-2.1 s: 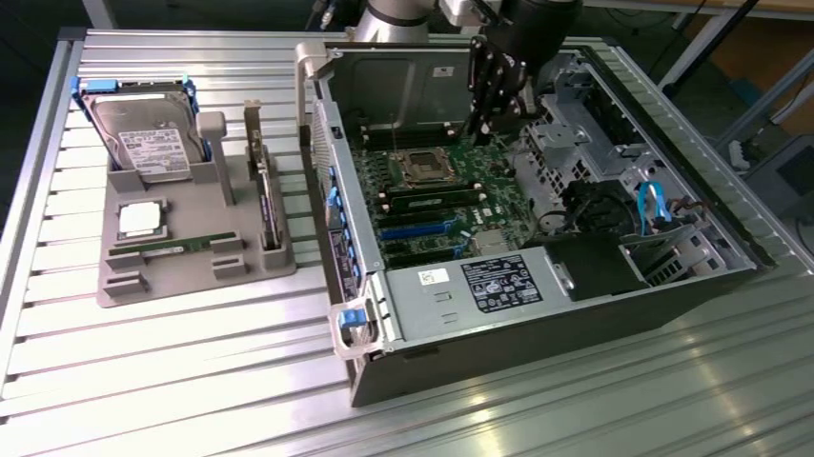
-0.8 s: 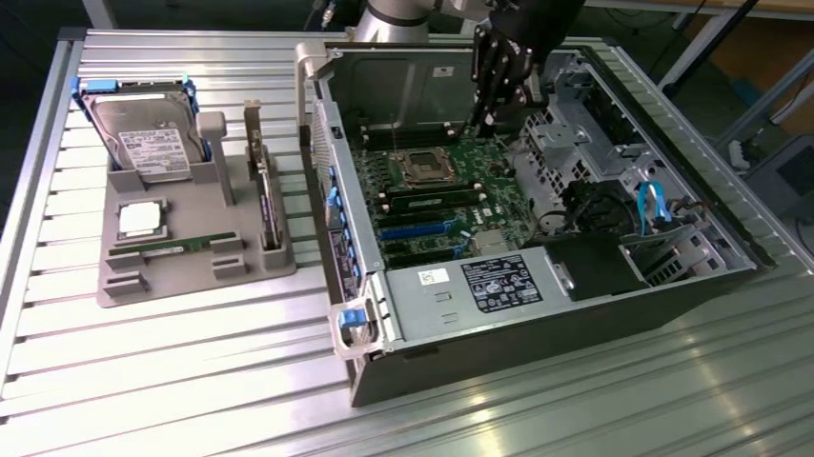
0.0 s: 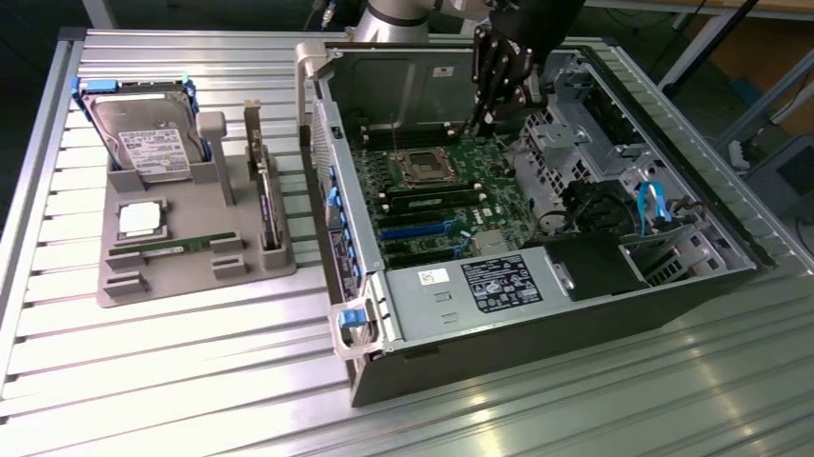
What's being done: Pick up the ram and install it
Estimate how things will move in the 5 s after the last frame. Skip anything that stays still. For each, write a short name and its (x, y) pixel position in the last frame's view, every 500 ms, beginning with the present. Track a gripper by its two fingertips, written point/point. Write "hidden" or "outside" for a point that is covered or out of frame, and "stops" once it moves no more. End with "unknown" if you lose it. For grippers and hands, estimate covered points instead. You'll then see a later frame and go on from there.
gripper: (453, 137)/(457, 146) (455, 141)/(455, 141) (466, 141)/(466, 141) (482, 140)/(482, 140) (482, 142)/(482, 142) (479, 148)/(479, 148) (475, 156)/(475, 156) (473, 162)/(473, 162) (469, 170)/(469, 170) (467, 176)/(467, 176) (464, 181)/(464, 181)

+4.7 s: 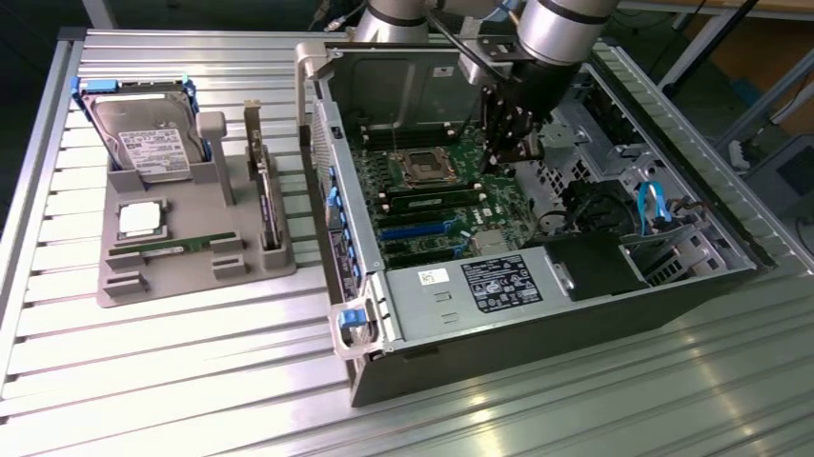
gripper: (466, 178)/(466, 178) (463, 183)/(463, 183) (461, 188)/(461, 188) (461, 189)/(461, 189) (465, 188)/(465, 189) (464, 191)/(464, 191) (463, 193)/(463, 194) stops

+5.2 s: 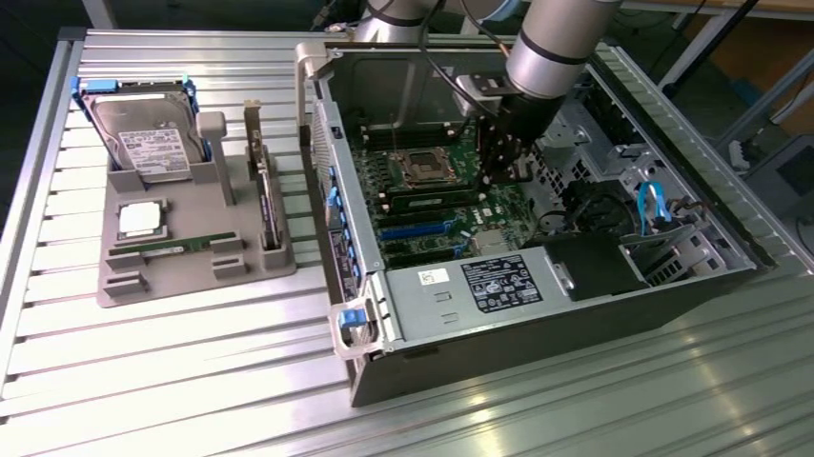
gripper: (460, 197)/(460, 198) (460, 198)/(460, 198) (460, 198)/(460, 198) (460, 197)/(460, 197) (462, 194)/(462, 194) (462, 192)/(462, 192) (459, 192)/(459, 193) (451, 193)/(451, 193) (441, 194)/(441, 194) (433, 195)/(433, 195) (427, 196)/(427, 196)

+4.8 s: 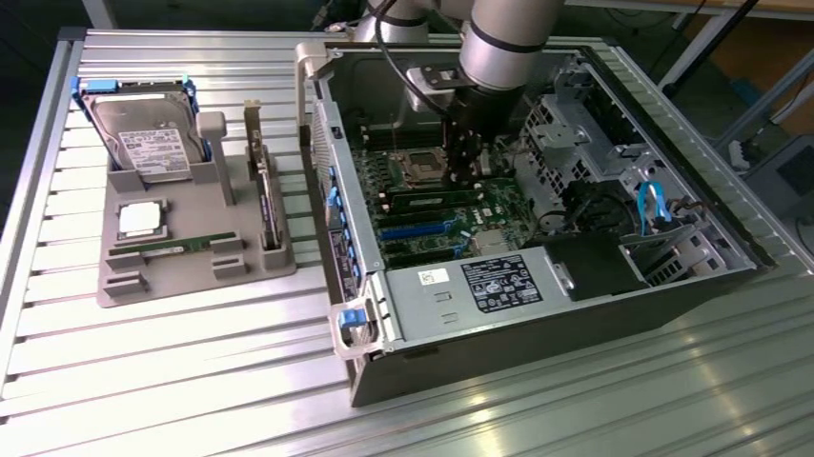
gripper: (429, 196)/(429, 196) (423, 196)/(423, 196) (421, 196)/(421, 196) (420, 196)/(420, 197) (411, 197)/(411, 198) (403, 198)/(403, 198) (395, 199)/(395, 199) stops

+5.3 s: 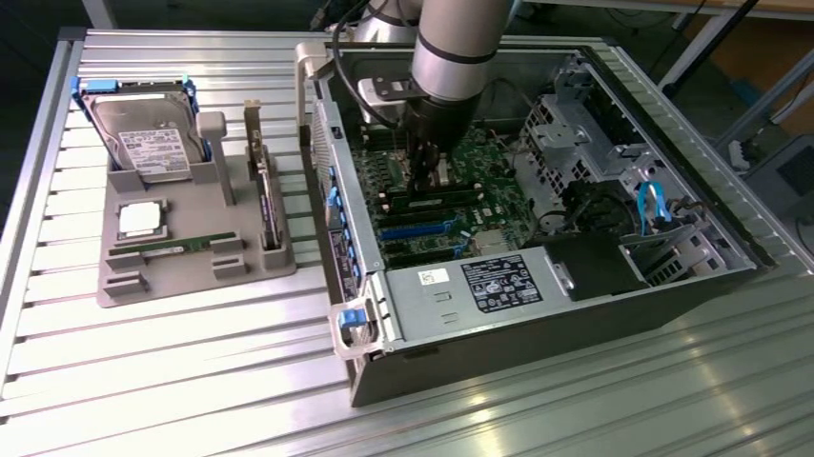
gripper: (393, 204)/(393, 205) (393, 205)/(393, 205) (393, 205)/(393, 206) (393, 206)/(393, 206) (393, 206)/(393, 206) (393, 206)/(393, 206) (393, 206)/(393, 206) (394, 200)/(394, 200) (396, 194)/(396, 194) (397, 188)/(397, 188) (399, 181)/(399, 181)

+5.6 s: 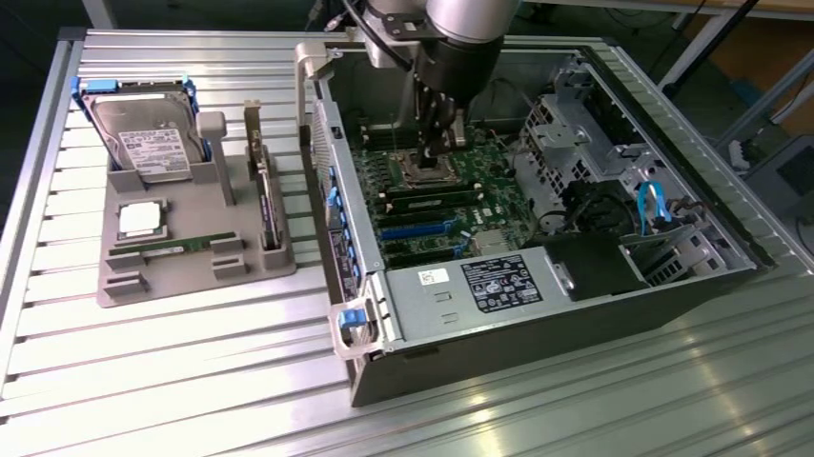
gripper: (401, 174)/(401, 174) (402, 168)/(402, 169) (404, 163)/(404, 163) (405, 160)/(405, 160) (414, 160)/(414, 160) (430, 158)/(430, 159) (441, 158)/(441, 158) stops

